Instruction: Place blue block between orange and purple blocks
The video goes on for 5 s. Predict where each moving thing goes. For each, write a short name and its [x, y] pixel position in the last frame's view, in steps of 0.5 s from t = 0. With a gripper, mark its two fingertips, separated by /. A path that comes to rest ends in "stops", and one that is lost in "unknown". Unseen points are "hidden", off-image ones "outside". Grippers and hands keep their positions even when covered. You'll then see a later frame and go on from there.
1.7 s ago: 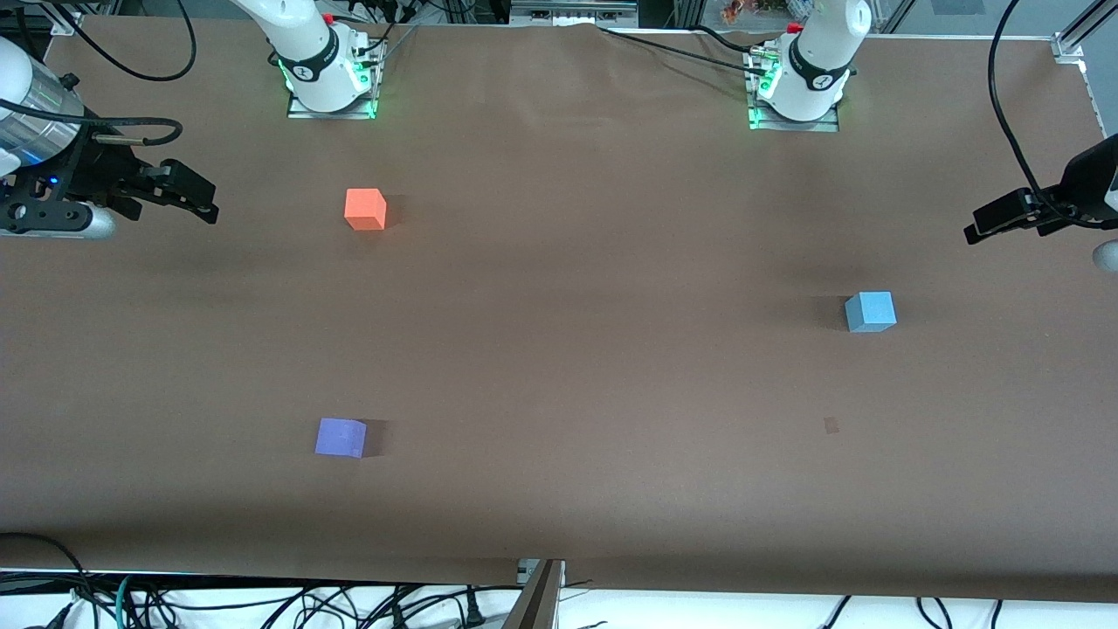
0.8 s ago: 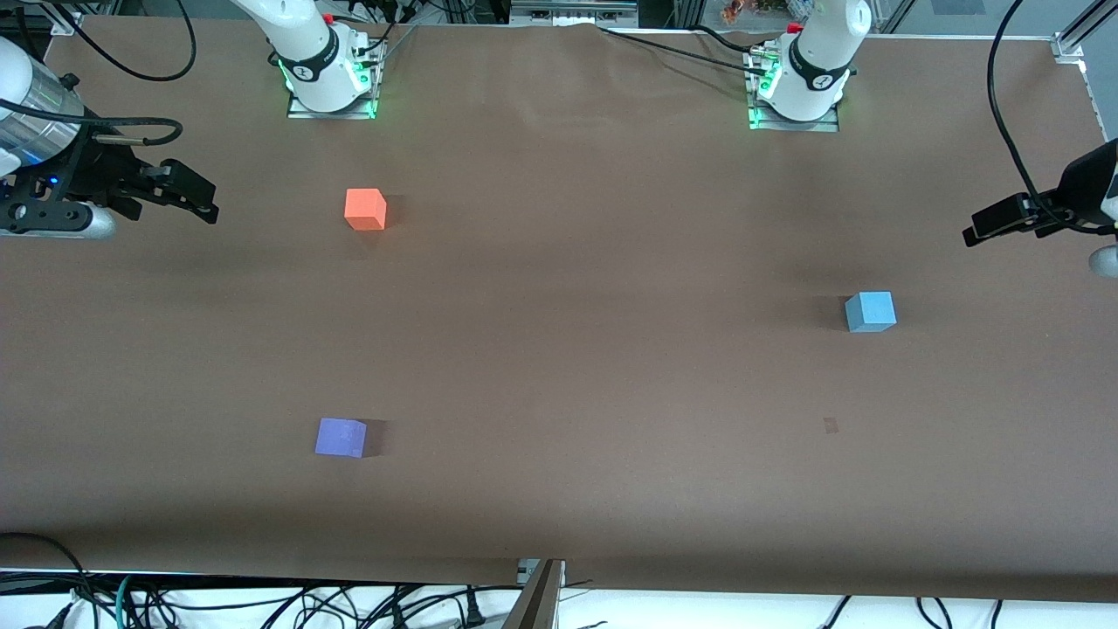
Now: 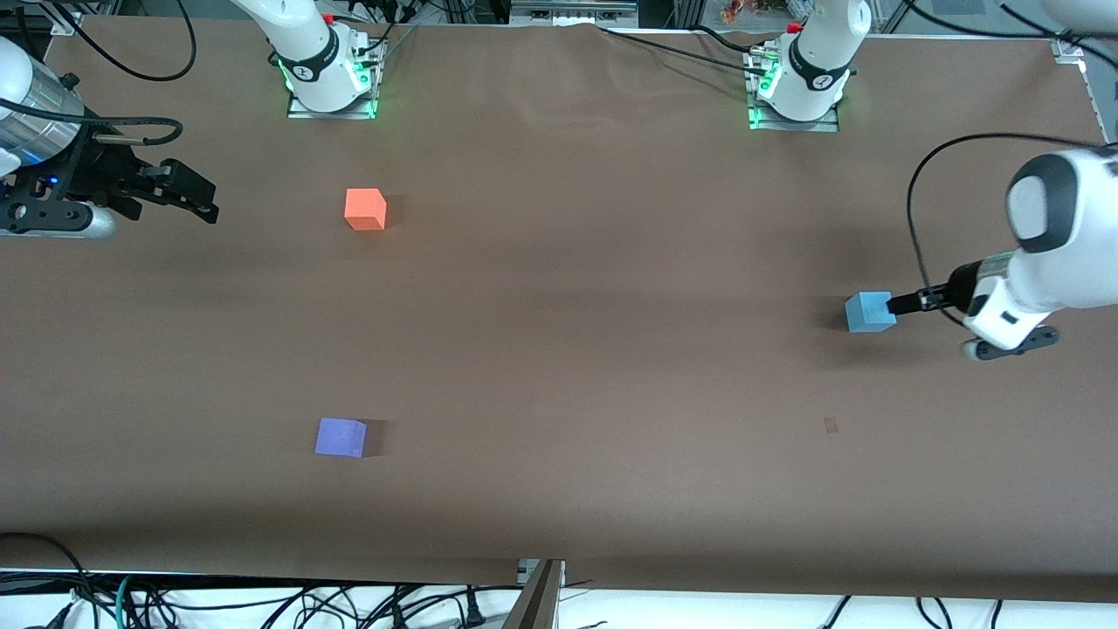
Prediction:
light blue block: [870, 311] [870, 311] [870, 311] [870, 311] [868, 311] hidden hidden hidden hidden [583, 311] [583, 311]
robot's left gripper: [889, 307]/[936, 296] [854, 319]/[897, 315] [862, 314]/[905, 313] [855, 315]/[897, 315] [860, 316]/[886, 316] [834, 315]/[860, 316] [700, 309]/[727, 308] [590, 308]/[616, 307] [570, 309]/[596, 311] [587, 327]/[638, 326] [735, 303]/[797, 300]
robot's right gripper: [142, 214]/[211, 217] [142, 214]/[211, 217] [142, 214]/[211, 217] [142, 214]/[211, 217] [142, 214]/[211, 217] [142, 214]/[211, 217] [142, 214]/[211, 217] [148, 210]/[217, 212] [177, 198]/[247, 196] [142, 198]/[214, 199] [110, 198]/[182, 203]

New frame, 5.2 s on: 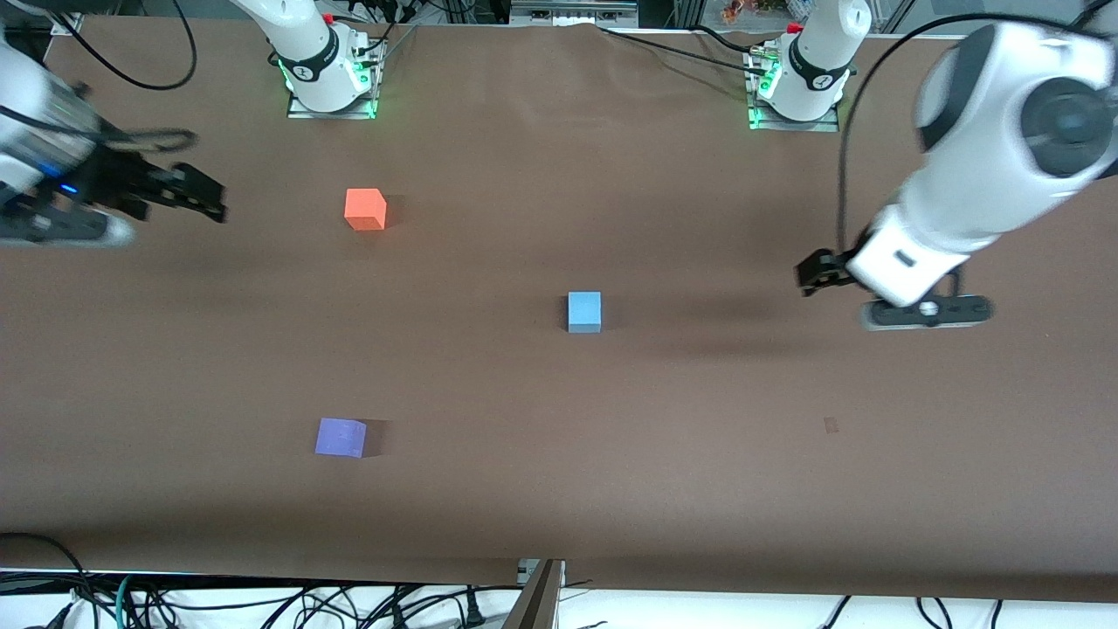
light blue block: [583, 311] [583, 311] [583, 311] [583, 311] [583, 311] hidden [482, 341] [398, 334] [359, 323] stops
robot's left gripper: [809, 288]/[874, 286] [925, 250]/[994, 252] stops
robot's right gripper: [152, 214]/[222, 216] [351, 286]/[411, 282] [522, 298]/[573, 300] [566, 299]/[612, 300] [566, 311]/[611, 312] [572, 320]/[601, 320] [500, 338]/[532, 336] [363, 343]/[394, 338] [342, 326]/[371, 321] stops

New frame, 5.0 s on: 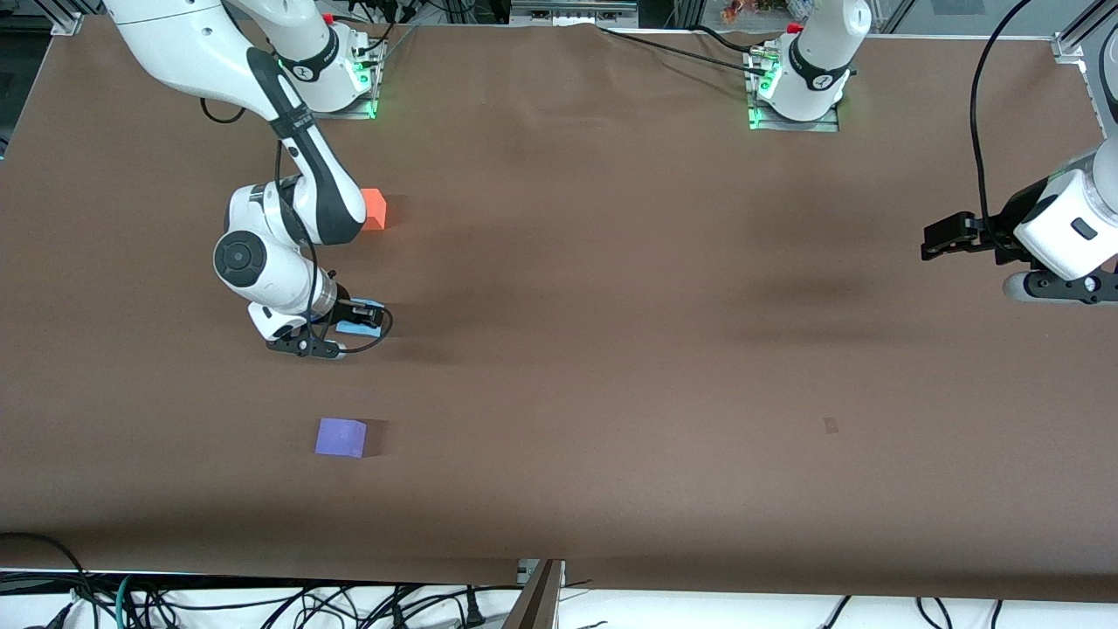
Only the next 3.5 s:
robot's right gripper: [346, 320]/[373, 324] [346, 322]/[373, 326] [347, 323]/[373, 326] [342, 325]/[368, 327] [328, 322]/[370, 329] [278, 292]/[332, 299] [214, 218]/[279, 222] [148, 175]/[215, 174]

